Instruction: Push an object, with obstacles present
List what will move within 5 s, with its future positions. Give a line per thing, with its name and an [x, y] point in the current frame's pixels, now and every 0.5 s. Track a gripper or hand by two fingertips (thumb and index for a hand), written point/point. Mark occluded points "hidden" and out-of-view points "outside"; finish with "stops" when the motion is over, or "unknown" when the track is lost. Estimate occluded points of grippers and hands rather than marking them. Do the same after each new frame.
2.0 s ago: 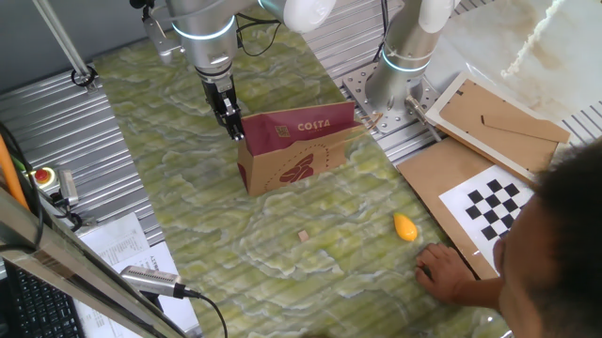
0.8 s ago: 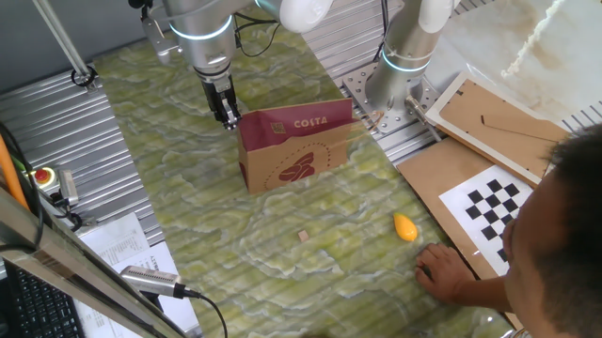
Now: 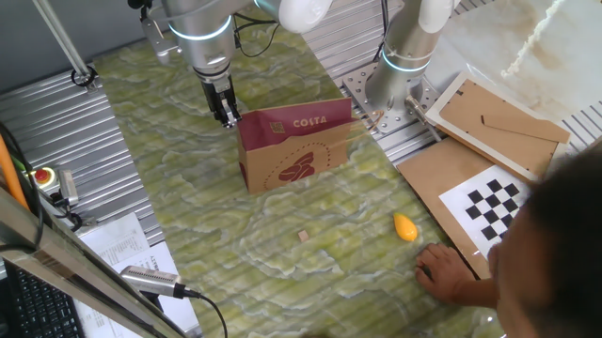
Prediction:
gripper: [227, 127]/[227, 127] [227, 127]/[227, 127] [227, 127]/[227, 127] [227, 127]/[227, 127] [227, 128]/[227, 128] [228, 129]/[228, 129] [229, 134]/[229, 134] [229, 134]/[229, 134] [214, 116]/[214, 116] [201, 125]/[201, 125] [200, 146]/[200, 146]

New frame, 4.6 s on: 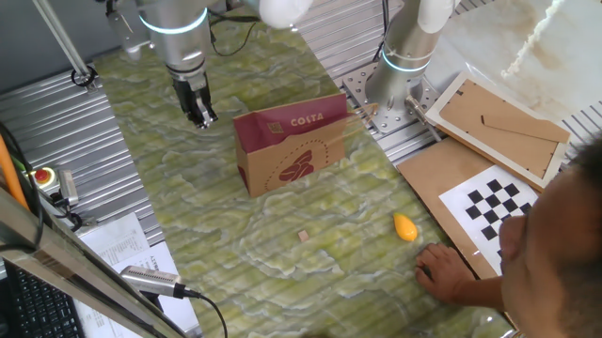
gripper: [201, 128]/[201, 128] [200, 150]/[200, 150] [201, 170]/[201, 170] [205, 181]/[205, 181] [205, 187]/[205, 187] [205, 187]/[205, 187] [209, 194]/[209, 194] [238, 226]/[238, 226] [258, 233]/[258, 233] [259, 230]/[259, 230] [283, 236]/[283, 236]

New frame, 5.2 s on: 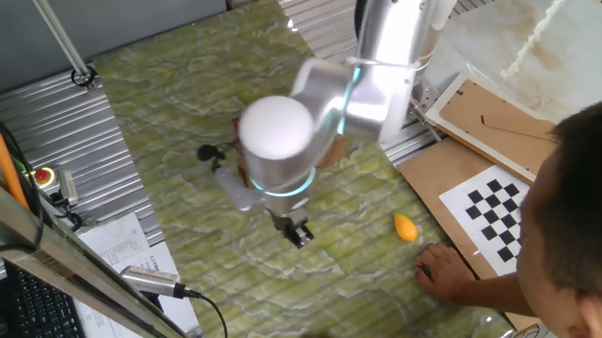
gripper: [291, 236]/[291, 236] [305, 233]/[305, 233] [304, 233]/[304, 233] [307, 235]/[307, 235] [316, 231]/[316, 231] [321, 230]/[321, 230] [322, 231]/[322, 231] [319, 228]/[319, 228] [319, 228]/[319, 228] [321, 227]/[321, 227] [318, 231]/[318, 231]

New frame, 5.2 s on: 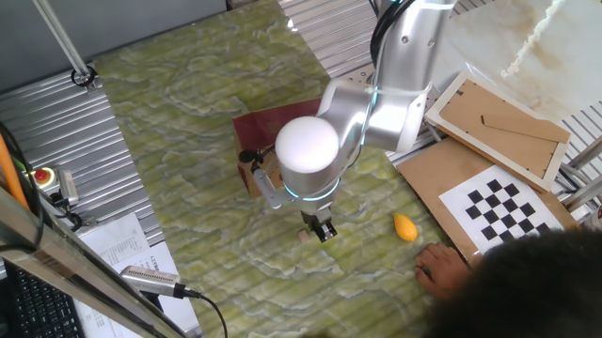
small wooden cube: [303, 236] [304, 237] [303, 237] [299, 239] [296, 240] [296, 240] [296, 240] [295, 240] [295, 240] [294, 241] [291, 244]
human hand on the left: outside outside outside outside outside outside outside [325, 312]/[312, 302] [320, 275]/[307, 265] outside outside
gripper: [318, 230]/[318, 230] [313, 232]/[313, 232] [311, 231]/[311, 231] [306, 234]/[306, 234] [301, 235]/[301, 235] [295, 238]/[295, 238] [301, 229]/[301, 229] [303, 232]/[303, 232] [303, 233]/[303, 233] [302, 234]/[302, 234] [254, 102]/[254, 102]

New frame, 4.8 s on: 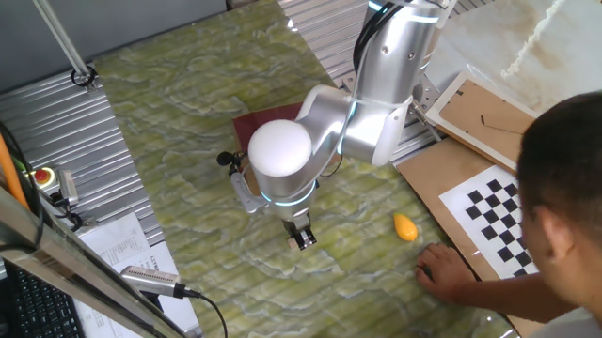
small wooden cube: [293, 243] [289, 246] [286, 248] [283, 250] [281, 251] [278, 253] [275, 254] stops
gripper: [300, 236]/[300, 236] [297, 241]/[297, 241] [294, 242]/[294, 242] [290, 244]/[290, 244] [288, 246]/[288, 246] [286, 247]/[286, 247] [282, 248]/[282, 248] [279, 250]/[279, 250] [279, 251]/[279, 251] [279, 250]/[279, 250] [282, 247]/[282, 247]

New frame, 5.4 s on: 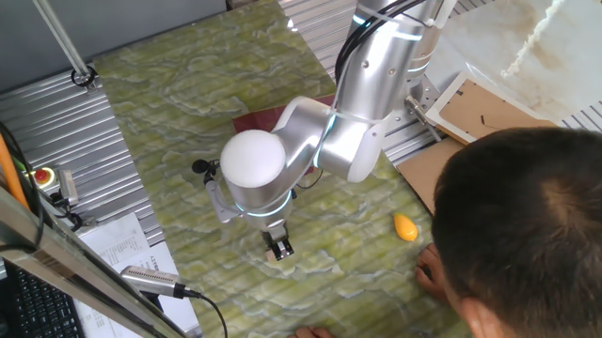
gripper: [279, 247]/[279, 247] [271, 252]/[271, 252] [268, 254]/[268, 254] [272, 254]/[272, 254] [271, 262]/[271, 262] [270, 267]/[270, 267] [270, 271]/[270, 271] [265, 266]/[265, 266] [261, 261]/[261, 261] [258, 258]/[258, 258] [256, 253]/[256, 253]

